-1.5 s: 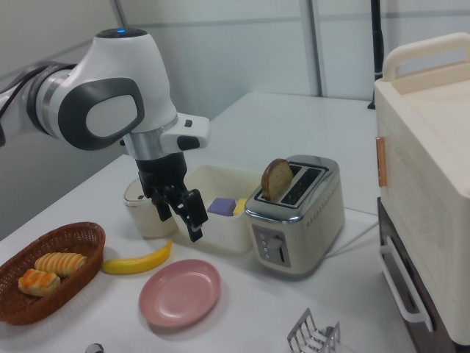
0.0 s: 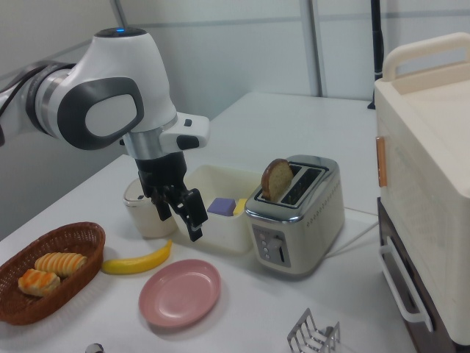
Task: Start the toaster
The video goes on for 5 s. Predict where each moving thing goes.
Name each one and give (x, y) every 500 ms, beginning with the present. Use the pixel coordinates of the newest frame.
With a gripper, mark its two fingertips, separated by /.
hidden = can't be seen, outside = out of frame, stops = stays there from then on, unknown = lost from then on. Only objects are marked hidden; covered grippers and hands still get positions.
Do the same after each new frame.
gripper: (197, 237)/(170, 219) (198, 237)/(170, 219) (201, 237)/(173, 219) (203, 236)/(179, 222) (223, 218)/(222, 218) (263, 228)/(263, 228) (277, 243)/(277, 243) (282, 257)/(282, 257) (284, 260)/(284, 260) (275, 233)/(275, 233) (255, 231)/(250, 229)

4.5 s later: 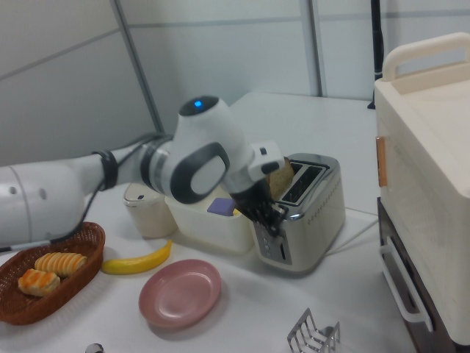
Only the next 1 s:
gripper: (277, 235)/(277, 235) (258, 231)/(254, 229) (211, 225)/(180, 212)

